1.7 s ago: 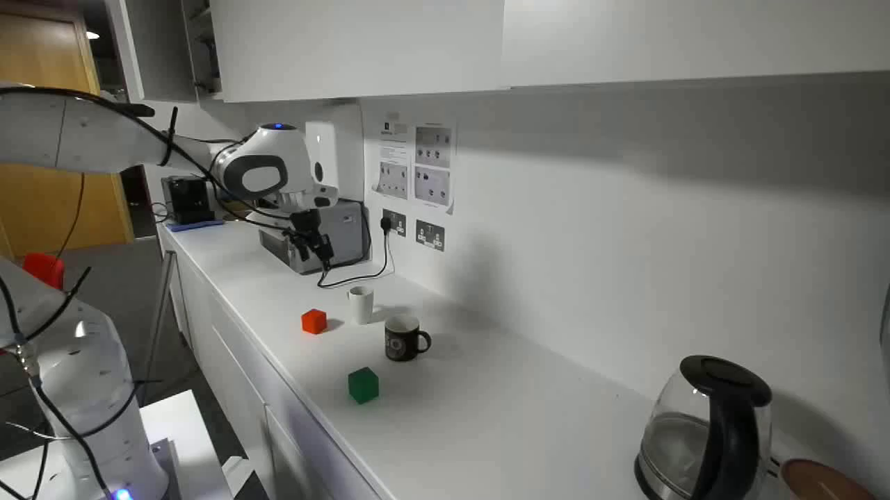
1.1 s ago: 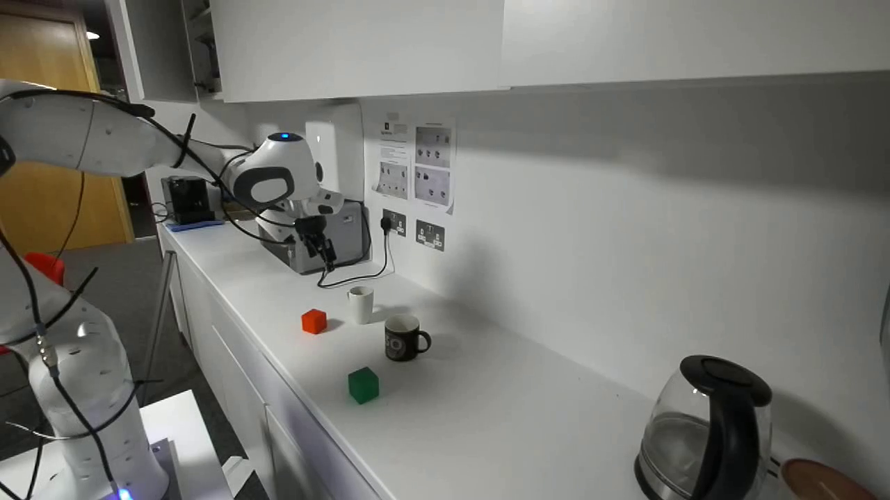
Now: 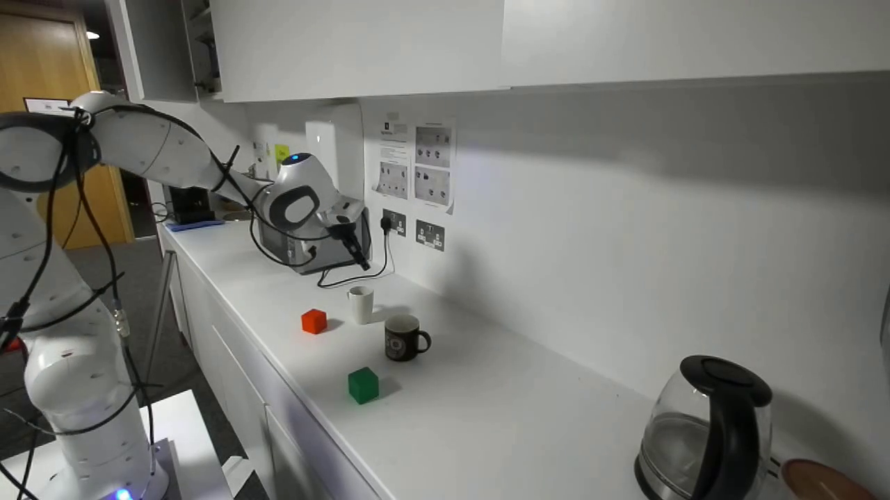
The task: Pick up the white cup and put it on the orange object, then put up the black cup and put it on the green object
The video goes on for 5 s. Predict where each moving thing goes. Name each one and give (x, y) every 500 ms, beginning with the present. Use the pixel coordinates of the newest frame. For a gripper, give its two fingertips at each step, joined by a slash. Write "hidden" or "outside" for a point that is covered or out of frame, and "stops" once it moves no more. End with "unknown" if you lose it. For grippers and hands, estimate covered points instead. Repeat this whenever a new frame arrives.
gripper: (368, 268)/(360, 252) (370, 270)/(366, 253) (369, 282)/(367, 267) (373, 292)/(372, 278) (369, 301)/(363, 288) (371, 307)/(363, 295) (374, 307)/(365, 294) (376, 309)/(367, 296) (375, 310)/(371, 303) stops

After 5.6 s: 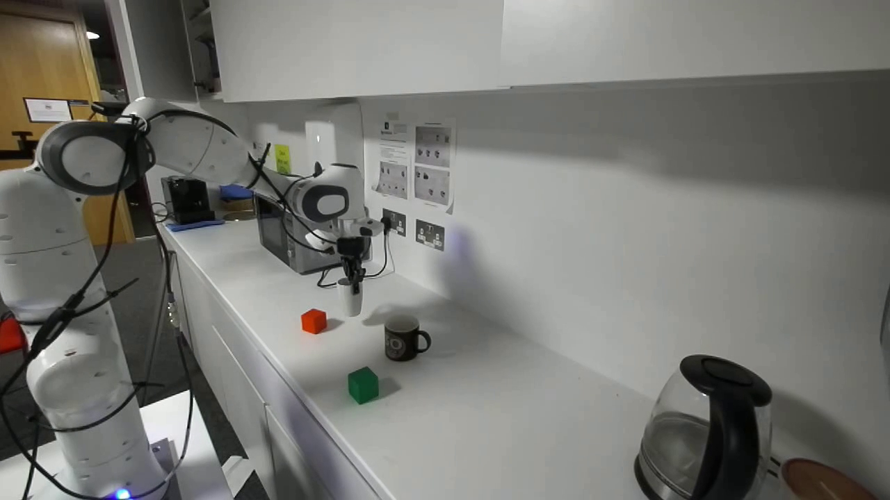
white cup: (349, 297) (332, 291) (315, 289) (310, 293) stops
gripper: (357, 294)/(356, 293) (340, 286)/(339, 285) (323, 283)/(322, 282) (317, 288)/(316, 287) stops

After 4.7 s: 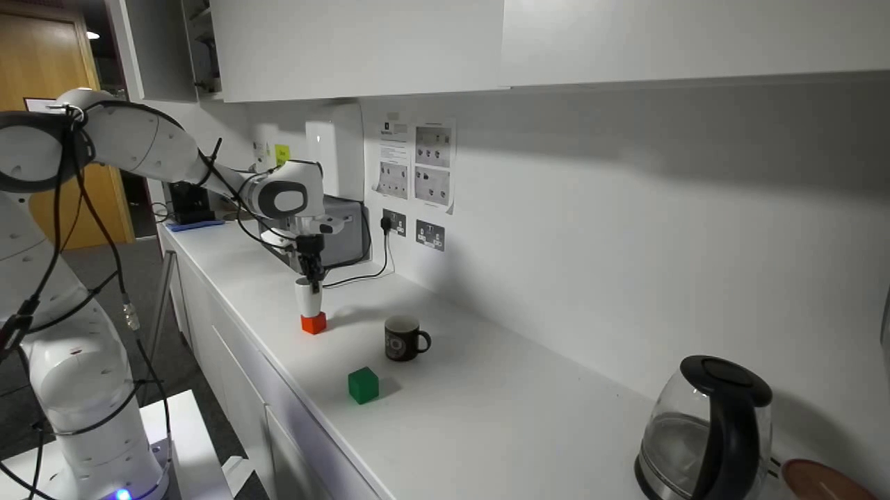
gripper: (316, 293)/(315, 292) (321, 292)/(312, 285) (326, 287)/(312, 276) (333, 274)/(320, 261) (343, 274)/(328, 263) (348, 275)/(332, 264) (348, 275)/(332, 264) (348, 275)/(332, 264) (350, 277)/(334, 267) (369, 291)/(349, 282) (386, 306)/(363, 300)

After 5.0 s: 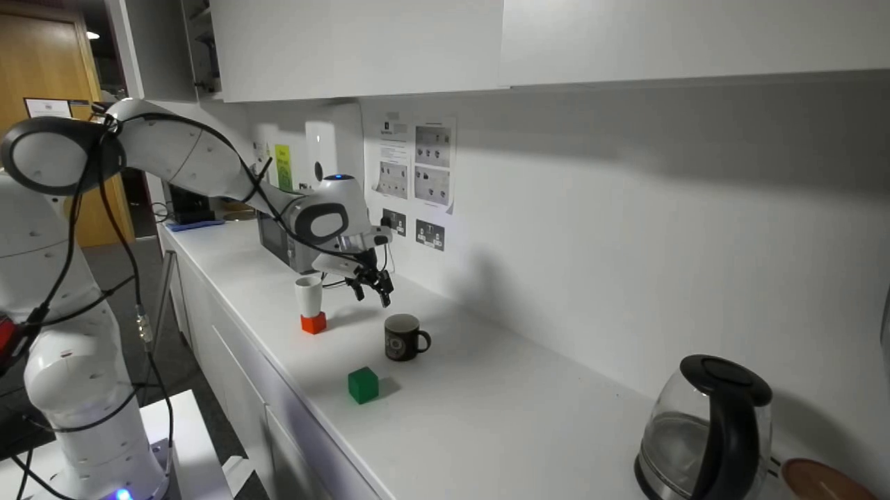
black mug: (405, 337) (405, 337) (405, 337) (405, 337) (405, 337) (405, 337) (405, 337) (403, 335) (402, 337) (397, 332) (386, 330)
gripper: (386, 306)/(363, 300) (392, 310)/(365, 307) (398, 320)/(368, 320) (401, 324)/(370, 325) (400, 321)/(369, 323) (401, 326)/(370, 327) (396, 333)/(375, 333) (386, 336)/(383, 336) (386, 338)/(382, 338) (381, 332)/(378, 332) (370, 326)/(366, 326)

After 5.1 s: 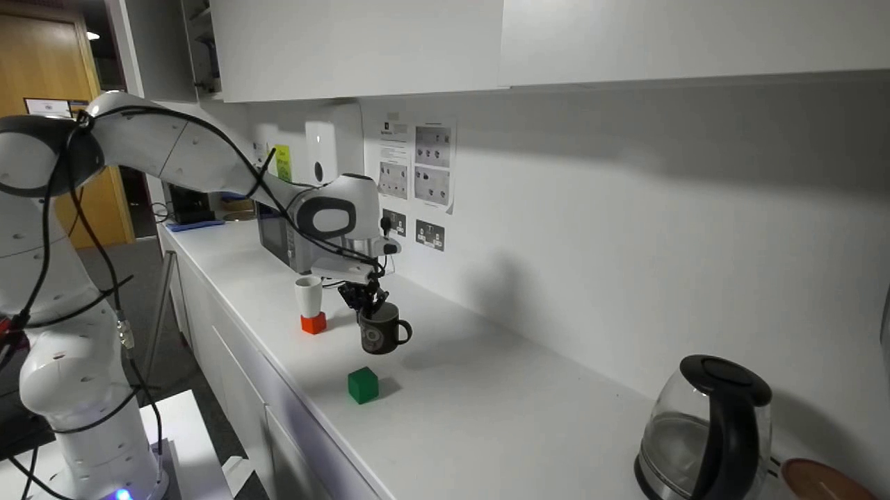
black mug: (382, 329) (374, 340) (365, 350) (359, 356) stops
gripper: (367, 327)/(364, 326) (360, 333)/(357, 332) (352, 343)/(349, 342) (346, 352)/(344, 350) stops

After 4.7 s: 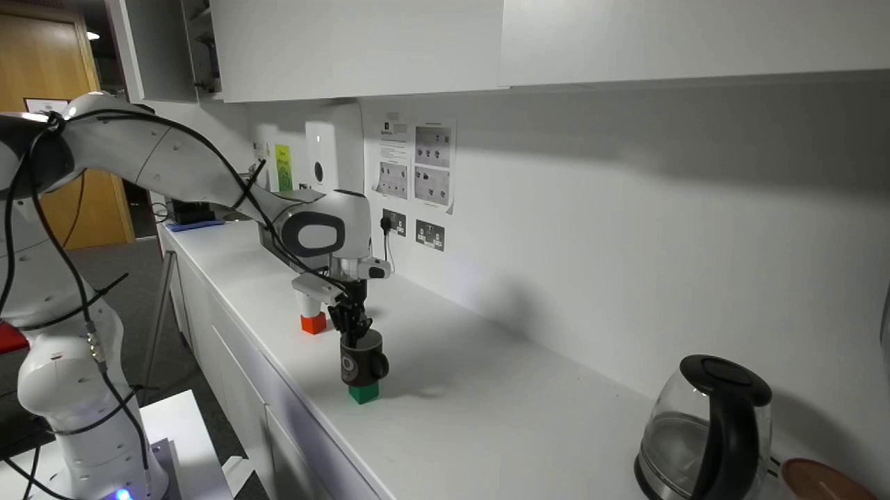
gripper: (351, 353)/(349, 352) (352, 355)/(350, 353) (354, 356)/(348, 352) (357, 357)/(345, 350) (364, 355)/(340, 342) (366, 352)/(342, 339) (369, 350)/(347, 335) (369, 347)/(348, 330) (361, 337)/(346, 315) (336, 326)/(324, 303) (332, 326)/(320, 303)

